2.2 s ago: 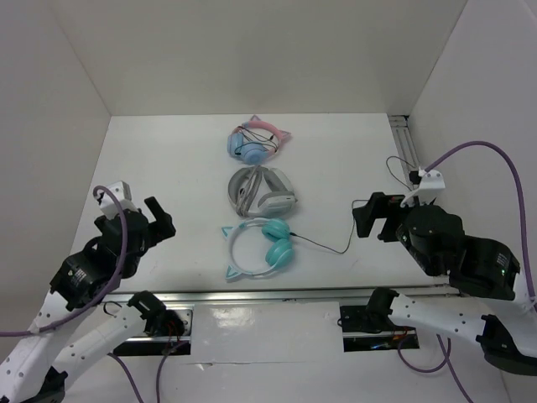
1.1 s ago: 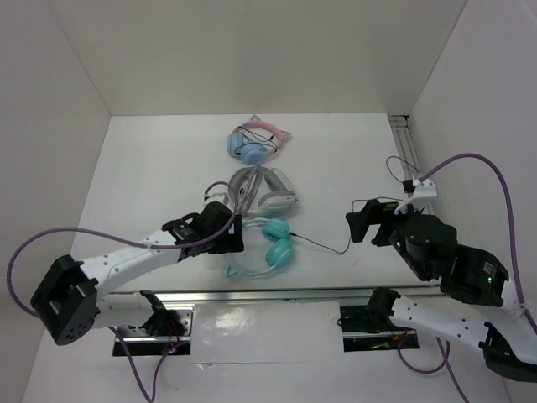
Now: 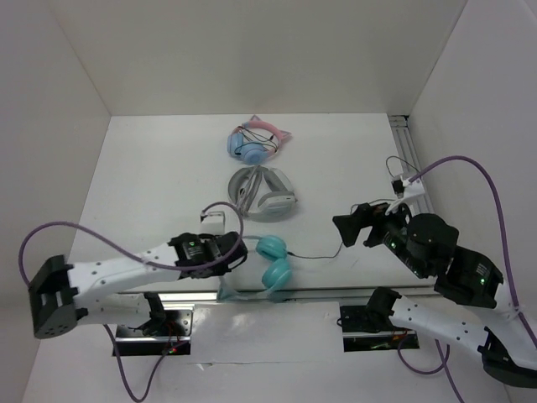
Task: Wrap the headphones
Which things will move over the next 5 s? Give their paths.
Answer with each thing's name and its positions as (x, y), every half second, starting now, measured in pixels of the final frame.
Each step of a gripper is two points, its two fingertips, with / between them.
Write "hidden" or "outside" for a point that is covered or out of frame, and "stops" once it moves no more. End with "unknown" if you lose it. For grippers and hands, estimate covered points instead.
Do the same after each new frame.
teal cat-ear headphones: (256, 268) (209, 219) (200, 213) (192, 207) (186, 203) (183, 199) (185, 190) (202, 196) (237, 235) (268, 279) (269, 288)
robot's left gripper: (219, 264)/(220, 264) (168, 220)/(169, 220) (160, 214)/(161, 214) (147, 207)/(148, 207) (141, 205)/(142, 205) (147, 206)/(148, 206) (149, 205)/(150, 204) (160, 196)/(162, 196) (218, 210)/(219, 210) (256, 241)/(256, 242) (263, 251)/(263, 252)
robot's right gripper: (334, 216)/(363, 209) (293, 225)/(315, 210) (283, 205)/(292, 201) (276, 213)/(281, 210) (272, 218)/(276, 215) (272, 220)/(272, 220) (269, 225)/(269, 225) (316, 209)/(316, 209) (313, 198)/(313, 198) (310, 189)/(310, 189) (306, 185)/(306, 185)

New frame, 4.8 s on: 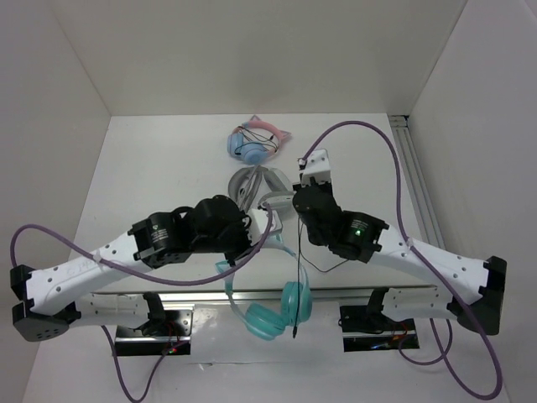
teal cat-ear headphones: (269, 289) (269, 287) (265, 271) (260, 246) (241, 197) (220, 158) (221, 146) (238, 187) (253, 234) (255, 251) (255, 254)
robot's left gripper: (259, 247)/(259, 248) (260, 248)/(261, 249) (243, 230)/(243, 231) (233, 211)/(234, 212) (197, 184)/(198, 184) (177, 162)/(178, 161) (171, 145)/(172, 145) (193, 167)/(194, 167) (227, 203)/(228, 203) (224, 224)/(225, 225) (226, 231)/(226, 232)
robot's right gripper: (312, 181)/(312, 181) (306, 185)/(306, 185) (286, 204)/(286, 204) (246, 225)/(248, 223) (245, 251)/(246, 248) (244, 264)/(244, 264) (248, 279)/(248, 279) (248, 269)/(248, 269) (272, 214)/(272, 214) (282, 205)/(282, 205) (281, 201)/(281, 201)

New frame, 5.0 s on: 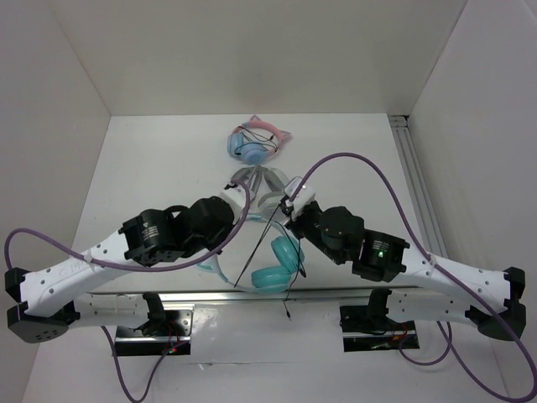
teal cat-ear headphones: (255, 255) (251, 246) (239, 261) (240, 252) (246, 242) (247, 232) (238, 220) (232, 215) (227, 203) (222, 185) (235, 207)
robot's left gripper: (225, 231)/(226, 231) (217, 215)/(218, 216) (207, 232)/(208, 233) (210, 222)/(211, 222) (210, 216)/(211, 217) (207, 209)/(208, 210) (194, 199)/(195, 199) (190, 197)/(191, 197) (176, 194)/(178, 194) (175, 181)/(176, 181) (197, 196)/(198, 196)
robot's right gripper: (281, 202)/(281, 202) (285, 183)/(286, 182) (302, 167)/(303, 167) (279, 197)/(289, 188) (276, 213)/(285, 202) (267, 223)/(275, 213) (255, 233)/(256, 232) (248, 237)/(248, 237) (236, 253)/(236, 253) (228, 289)/(228, 289) (237, 273)/(237, 273)

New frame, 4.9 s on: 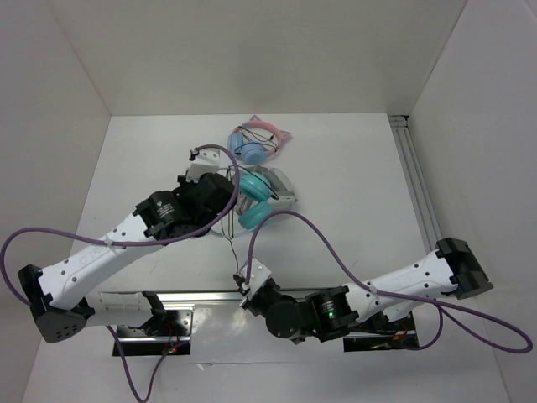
teal cat-ear headphones: (233, 201) (247, 249) (248, 269) (248, 279) (246, 277) (243, 276) (241, 273) (242, 269) (249, 249) (260, 249) (264, 246)
robot's left gripper: (194, 194)/(195, 194) (216, 223)/(216, 224) (223, 244)/(223, 245) (228, 250)/(229, 250) (227, 246)/(228, 246) (225, 245)/(225, 246) (217, 242)/(218, 242) (217, 240)/(218, 241) (221, 227)/(221, 228) (230, 235)/(231, 235) (239, 232)/(240, 232)
robot's right gripper: (235, 277)/(235, 277) (246, 267)/(246, 267) (261, 268)/(261, 268) (268, 258)/(268, 258) (268, 249)/(268, 249) (268, 243)/(270, 240) (273, 237)/(280, 229) (288, 222)/(301, 214) (292, 218)/(317, 208) (290, 220)/(324, 208) (288, 222)/(321, 209)

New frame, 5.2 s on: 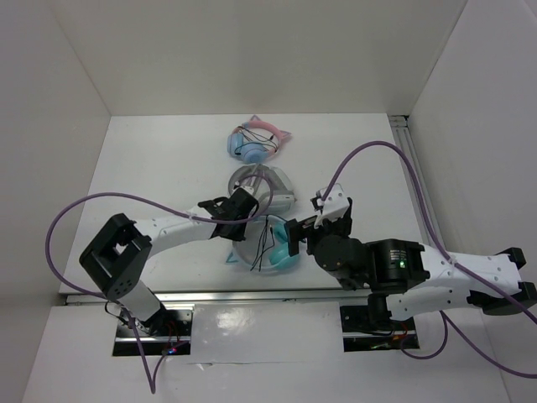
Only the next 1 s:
robot's left gripper: (233, 233)/(238, 234) (218, 222)/(246, 227) (183, 222)/(211, 231)

